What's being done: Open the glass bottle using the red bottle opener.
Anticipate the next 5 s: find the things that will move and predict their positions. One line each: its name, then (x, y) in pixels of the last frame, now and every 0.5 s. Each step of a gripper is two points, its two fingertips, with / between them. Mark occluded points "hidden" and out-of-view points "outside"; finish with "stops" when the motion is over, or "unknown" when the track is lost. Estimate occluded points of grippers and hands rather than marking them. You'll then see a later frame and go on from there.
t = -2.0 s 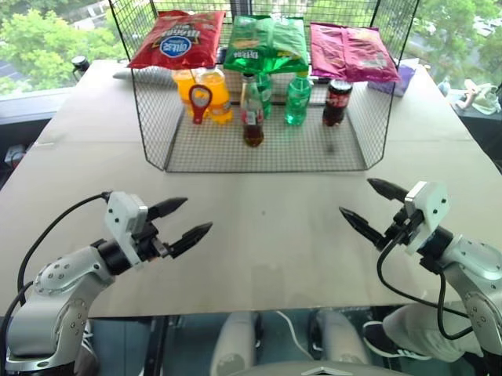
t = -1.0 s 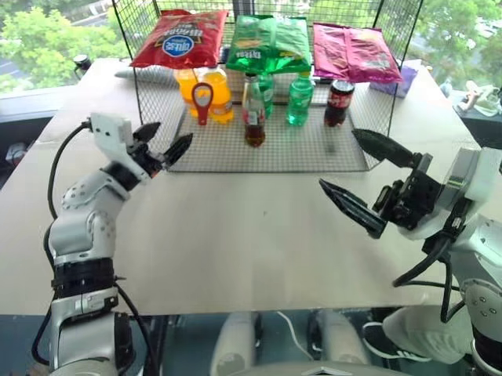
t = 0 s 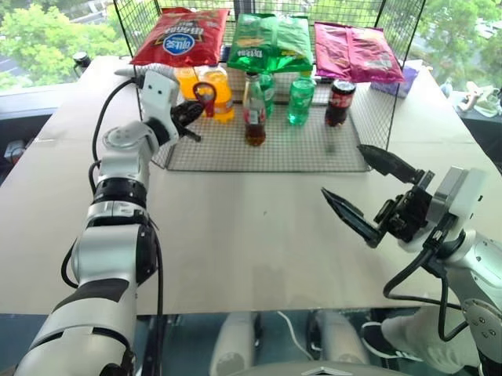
red bottle opener: (206, 98) (201, 99) (200, 100) (200, 101) (206, 101) (192, 132) (243, 153) (251, 161) (251, 168) (250, 168) (256, 166)
left gripper: (191, 101)/(205, 106) (189, 100)/(202, 103) (179, 96)/(207, 113) (196, 89)/(216, 98) (210, 98)/(215, 102) (201, 129)/(204, 132) (253, 148)/(256, 151) (262, 159)/(265, 161) (262, 167)/(266, 169) (262, 166)/(266, 168) (256, 158)/(266, 169)
right gripper: (358, 146)/(322, 188) (360, 144)/(322, 187) (354, 143)/(318, 186) (356, 145)/(318, 186) (357, 150)/(319, 190) (351, 154)/(317, 186) (275, 172)/(253, 190) (253, 175)/(235, 192) (251, 181)/(236, 197) (246, 193)/(242, 196) (250, 189)/(246, 192)

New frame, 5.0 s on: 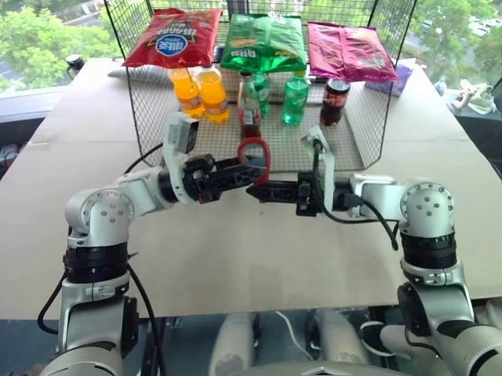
red bottle opener: (256, 165) (258, 174) (261, 178) (264, 177) (273, 175) (297, 170) (319, 162) (308, 166) (290, 156) (291, 142) (292, 139)
left gripper: (256, 157)/(266, 169) (259, 160)/(265, 166) (263, 161)/(266, 164) (265, 158)/(269, 161) (254, 151)/(262, 157) (217, 134)/(240, 147) (214, 116)/(242, 137) (266, 135)/(280, 157) (279, 140)/(289, 151) (282, 132)/(286, 134) (282, 128)/(286, 130)
right gripper: (249, 188)/(246, 191) (253, 197)/(249, 200) (254, 199)/(250, 203) (256, 190)/(248, 197) (267, 188)/(263, 191) (297, 180)/(293, 183) (326, 170)/(323, 173) (312, 173)/(308, 177) (289, 166)/(279, 174) (296, 152)/(276, 166) (299, 151)/(280, 161)

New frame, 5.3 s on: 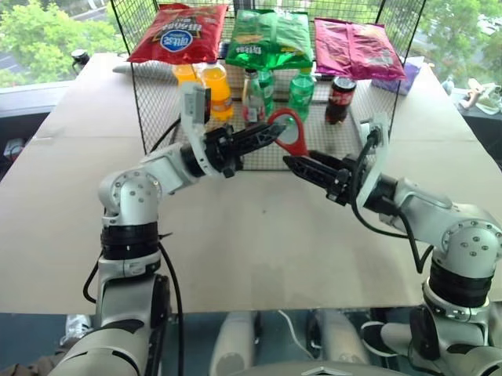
red bottle opener: (292, 137) (291, 141) (289, 148) (297, 146) (318, 149) (322, 161) (329, 162) (333, 163) (334, 164) (338, 165) (344, 162)
glass cola bottle: (253, 110) (253, 110) (252, 110) (251, 110) (252, 110) (254, 110) (255, 110) (255, 110) (256, 109) (261, 115) (277, 143)
red metal bottle cap: (251, 70) (250, 70) (249, 70) (248, 70) (249, 70) (251, 70) (252, 70) (253, 70) (254, 70) (257, 76) (271, 102)
left gripper: (282, 125)/(286, 128) (282, 128)/(286, 131) (281, 136)/(285, 138) (271, 138)/(276, 146) (239, 122)/(256, 136) (233, 104)/(262, 123) (239, 100)/(266, 117) (244, 100)/(269, 113) (246, 100)/(269, 110) (251, 106)/(274, 116) (268, 131)/(290, 148)
right gripper: (300, 150)/(283, 158) (297, 156)/(283, 164) (292, 160)/(282, 167) (300, 157)/(292, 163) (326, 152)/(321, 158) (331, 157)/(327, 163) (339, 159)/(335, 165) (343, 160)/(339, 166) (344, 162)/(341, 168) (348, 163)/(344, 169) (355, 161)/(350, 167)

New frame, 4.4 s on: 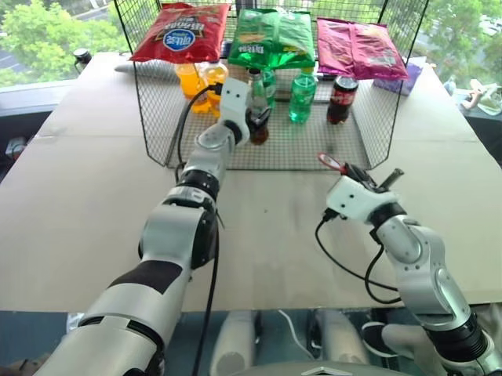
red bottle opener: (336, 165) (343, 162) (343, 160) (335, 156) (331, 151) (313, 148) (298, 147) (296, 148) (296, 150) (296, 151) (301, 149)
glass cola bottle: (257, 110) (273, 137) (283, 163) (281, 178) stops
red metal bottle cap: (254, 71) (268, 97) (281, 125) (286, 145) (282, 144) (283, 142) (283, 142) (283, 143) (285, 144) (286, 145) (289, 146)
left gripper: (247, 101)/(271, 110) (264, 126)/(287, 142) (274, 149)/(294, 174) (273, 160)/(290, 190) (276, 159)/(290, 183) (281, 160)/(292, 180) (281, 160)/(292, 179) (281, 161)/(291, 180) (281, 162)/(292, 181) stops
right gripper: (347, 164)/(343, 169) (354, 162)/(349, 168) (354, 159)/(349, 166) (345, 155)/(341, 162) (342, 150)/(338, 157) (325, 146)/(320, 155) (311, 143)/(305, 152) (309, 144)/(304, 153) (310, 145)/(304, 153) (311, 146)/(304, 154) (314, 140)/(311, 152)

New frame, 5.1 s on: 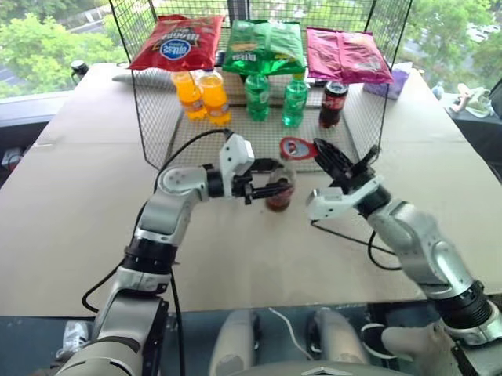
red bottle opener: (304, 149) (294, 146) (316, 147) (351, 175) (349, 182) (334, 192) (319, 205) (314, 211) stops
glass cola bottle: (282, 179) (278, 179) (276, 181) (275, 182) (271, 182) (269, 182) (267, 182) (268, 182) (272, 182) stops
red metal bottle cap: (291, 146) (282, 145) (308, 144) (297, 183) (288, 193) (286, 194) (285, 194) (286, 194) (289, 194) stops
left gripper: (283, 165)/(293, 185) (280, 165)/(289, 185) (271, 166)/(286, 186) (268, 166)/(285, 186) (265, 167)/(281, 186) (263, 167)/(279, 186) (262, 167)/(277, 186) (255, 171)/(271, 191) (241, 179)/(257, 203) (224, 190)/(241, 217) (217, 200)/(233, 229)
right gripper: (315, 139)/(314, 152) (304, 134)/(304, 147) (325, 146)/(322, 155) (349, 181)/(345, 186) (343, 189)/(339, 192) (330, 186)/(318, 196) (317, 183)/(295, 200) (318, 183)/(292, 204) (326, 189)/(300, 211) (345, 198)/(319, 225) (392, 213)/(361, 236)

